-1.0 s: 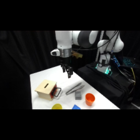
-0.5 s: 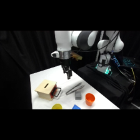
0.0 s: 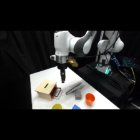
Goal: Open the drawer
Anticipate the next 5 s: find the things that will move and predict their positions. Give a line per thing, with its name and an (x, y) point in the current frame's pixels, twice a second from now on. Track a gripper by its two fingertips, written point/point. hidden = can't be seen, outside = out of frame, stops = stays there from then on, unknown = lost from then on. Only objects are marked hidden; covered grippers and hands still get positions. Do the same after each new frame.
wooden drawer with red front and black handle: (49, 91) (49, 91) (49, 91) (49, 91) (49, 91) (49, 91) (55, 91) (60, 91) (66, 91) stops
wooden box with slotted top: (46, 90) (46, 90) (46, 90) (46, 90) (46, 90) (46, 90) (49, 89) (52, 89) (56, 88) stops
metal tongs: (75, 89) (75, 89) (75, 89) (75, 89) (75, 89) (75, 89) (77, 89) (79, 90) (80, 90) stops
grey block: (78, 95) (78, 95) (78, 95) (78, 95) (78, 95) (78, 95) (79, 96) (80, 97) stops
gripper: (62, 76)/(63, 82) (60, 79)/(59, 86) (59, 81)/(57, 88) (59, 83)/(57, 90) (59, 85)/(57, 92) (61, 86)/(59, 92) (66, 85)/(65, 91) (72, 84)/(72, 90) (75, 84)/(76, 91) (74, 83)/(75, 90) (74, 80)/(76, 87)

